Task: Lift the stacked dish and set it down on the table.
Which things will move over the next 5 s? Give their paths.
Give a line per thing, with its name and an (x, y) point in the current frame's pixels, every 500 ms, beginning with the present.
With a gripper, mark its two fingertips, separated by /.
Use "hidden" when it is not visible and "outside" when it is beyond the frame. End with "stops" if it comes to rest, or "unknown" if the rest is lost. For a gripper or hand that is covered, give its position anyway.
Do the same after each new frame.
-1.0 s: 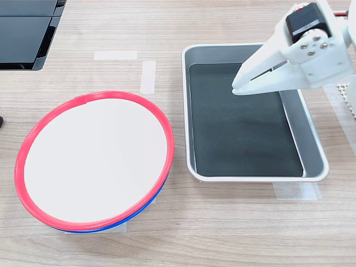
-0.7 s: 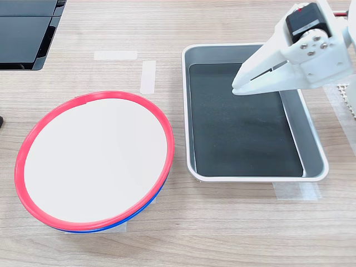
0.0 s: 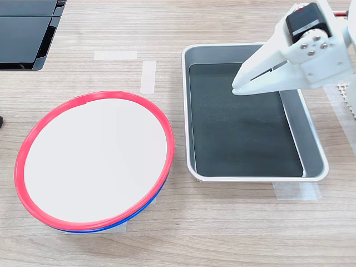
white bowl with red rim: (95, 161) (95, 161) (95, 161) (95, 161) (95, 161) (85, 158) (80, 148) (90, 111) (100, 74) (108, 53) (112, 55)
gripper: (237, 62)/(237, 62) (237, 67)/(237, 67) (207, 67)/(217, 74) (166, 100)/(182, 103) (152, 124)/(168, 126) (139, 147)/(152, 146) (126, 128)/(127, 128) (127, 39)/(127, 40) (148, 47)/(149, 47) (141, 52)/(142, 52) (155, 57)/(160, 58)

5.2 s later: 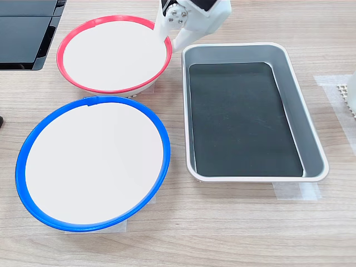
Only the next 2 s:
gripper: (160, 51)/(164, 53) (178, 40)/(178, 40) (213, 58)/(213, 58) (238, 69)/(238, 69) (238, 68)/(238, 68)

